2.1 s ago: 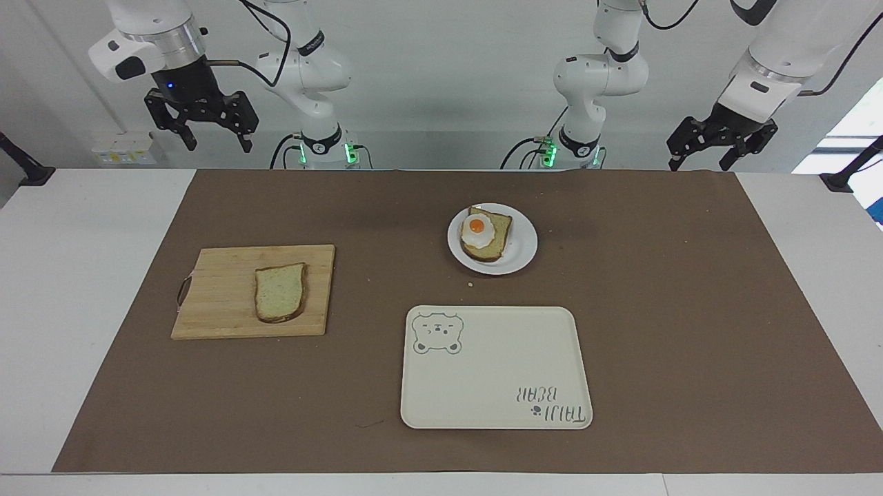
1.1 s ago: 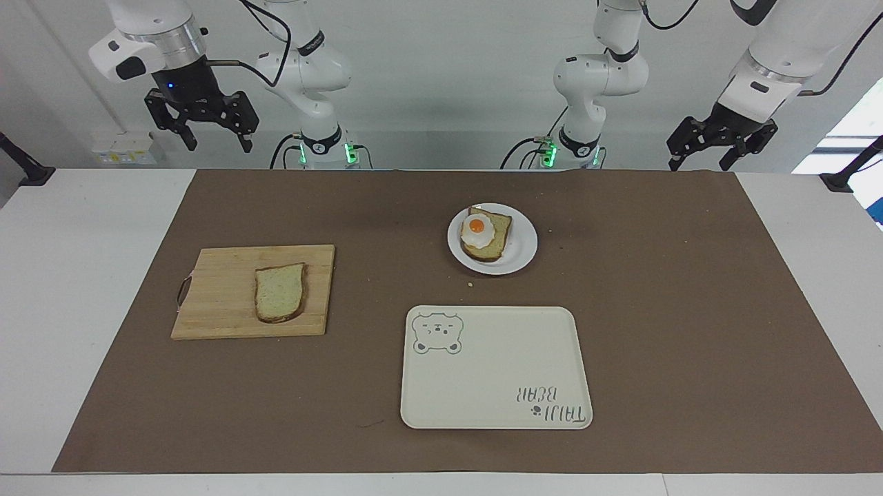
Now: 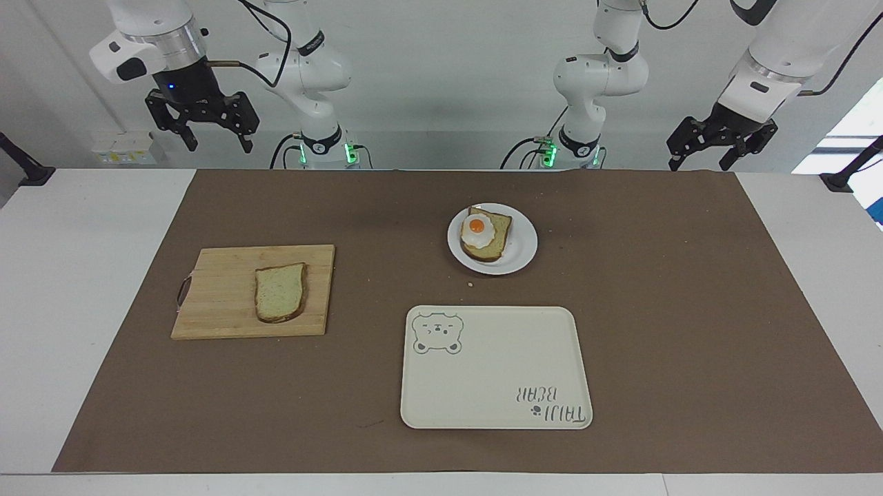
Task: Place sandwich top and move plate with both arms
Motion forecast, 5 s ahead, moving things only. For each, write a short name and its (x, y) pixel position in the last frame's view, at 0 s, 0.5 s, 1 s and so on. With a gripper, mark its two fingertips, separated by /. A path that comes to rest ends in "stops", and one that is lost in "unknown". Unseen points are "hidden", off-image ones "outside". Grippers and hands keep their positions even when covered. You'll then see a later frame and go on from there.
robot's right gripper: (195, 147)/(247, 149) (195, 147)/(247, 149) (197, 147)/(248, 150) (205, 163)/(255, 165) (221, 192)/(268, 190) (238, 229)/(282, 226) (245, 259)/(287, 255) (239, 283)/(278, 275) (245, 293)/(282, 285) (251, 298)/(280, 290) (263, 297)/(273, 294)

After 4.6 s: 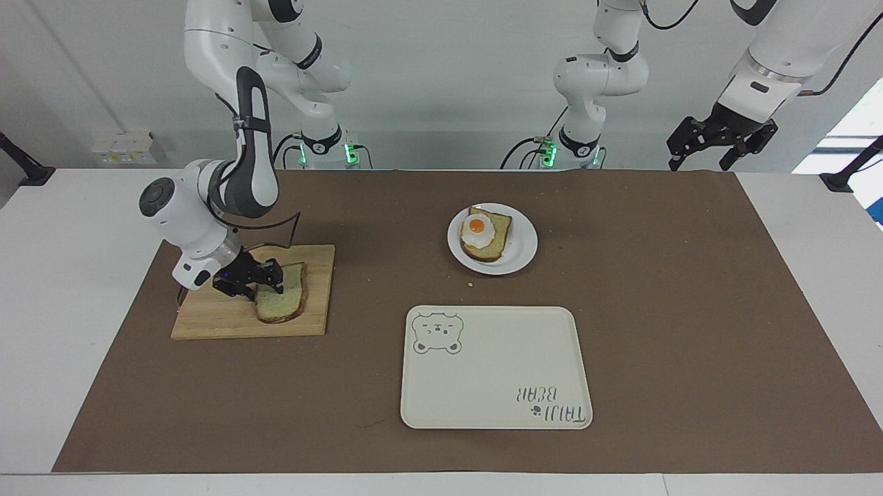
plain bread slice: (280, 292) (281, 292) (281, 292) (280, 295) (287, 272) (323, 265) (359, 259) (407, 243) (451, 229) (489, 218) (496, 231)
robot's right gripper: (255, 298)/(279, 292) (264, 296)/(271, 294) (265, 296)/(269, 295) (261, 294)/(265, 292) (269, 271)/(274, 270) (300, 264)/(305, 263) (348, 255)/(352, 255) (388, 242)/(393, 242) (439, 220)/(444, 219) (472, 219)/(477, 217) (479, 230)/(484, 228)

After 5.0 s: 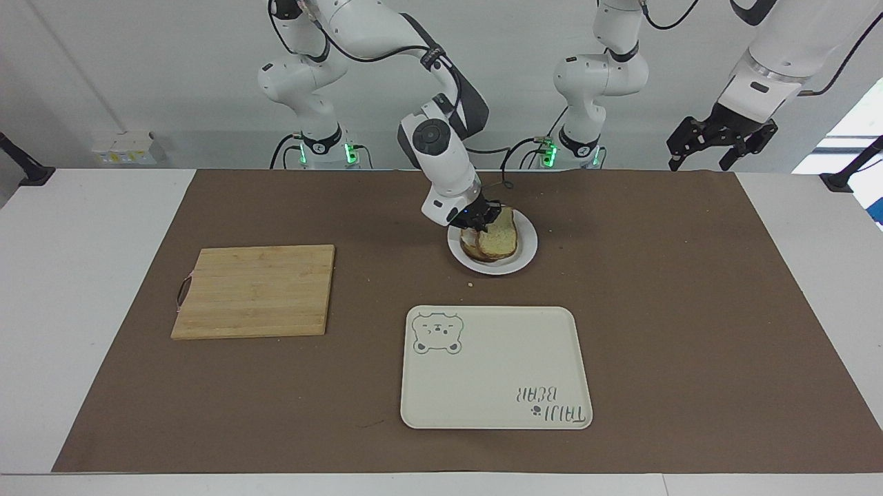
robot's left gripper: (675, 167)/(722, 166) (675, 167)/(722, 166) (675, 167)/(722, 166) (675, 167)/(722, 166) (675, 167)/(722, 166) (675, 167)/(722, 166) (675, 167)/(722, 166) (665, 167)/(710, 168) (632, 193)/(672, 200) (597, 219)/(628, 231) (552, 238)/(576, 251)
robot's right gripper: (480, 231)/(484, 230) (482, 236)/(486, 235) (478, 235)/(489, 233) (449, 250)/(484, 243) (407, 252)/(445, 247) (365, 237)/(406, 234) (316, 207)/(358, 207) (260, 192)/(304, 193) (220, 186)/(265, 188) (191, 164)/(241, 167) (169, 134)/(219, 138)

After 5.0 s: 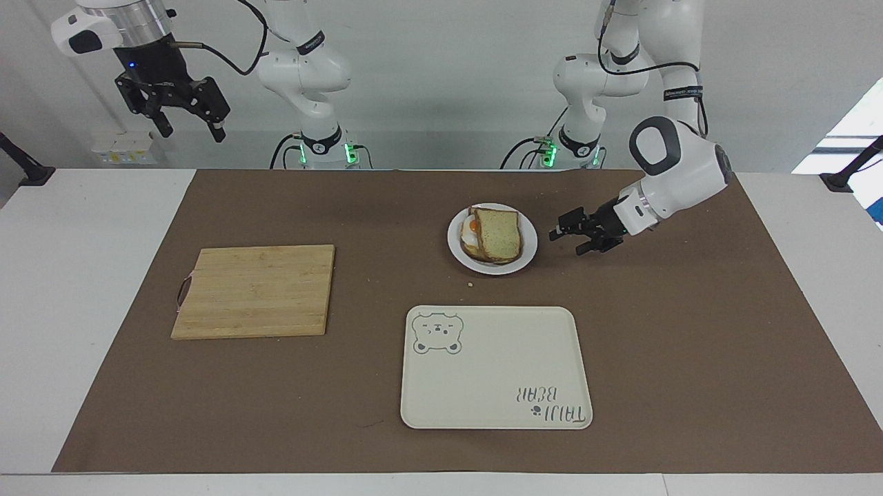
plain bread slice: (499, 236) (499, 236) (497, 235) (497, 236) (505, 250) (506, 288) (506, 335) (506, 356) (505, 362) stops
white round plate: (493, 238) (493, 238) (491, 238) (491, 240) (500, 254) (501, 294) (501, 340) (501, 363) (499, 369) stops
bread slice with fried egg: (486, 234) (486, 234) (484, 234) (484, 236) (491, 250) (491, 290) (490, 336) (490, 359) (490, 365) stops
robot's left gripper: (549, 237)/(573, 251) (528, 232)/(549, 245) (520, 233)/(527, 238) (523, 234)/(524, 235) (539, 248)/(540, 249) (544, 282)/(545, 283) (545, 326)/(546, 326) (543, 354)/(543, 354) (537, 351)/(541, 352) (555, 348)/(569, 352) (592, 325)/(618, 325)
robot's right gripper: (171, 135)/(221, 139) (195, 151)/(245, 154) stops

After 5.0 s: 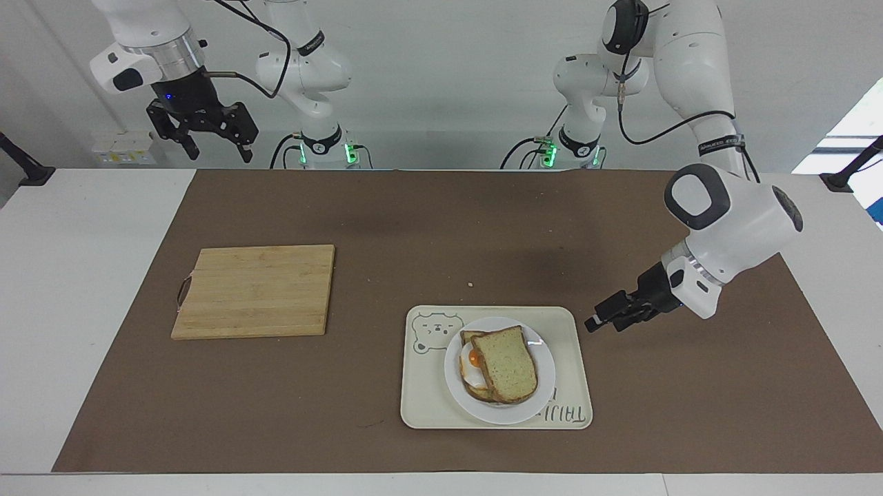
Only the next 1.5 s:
robot's left gripper: (596, 321)/(624, 321) (654, 260)/(699, 258) (673, 190)/(721, 190) (684, 189)/(731, 188)

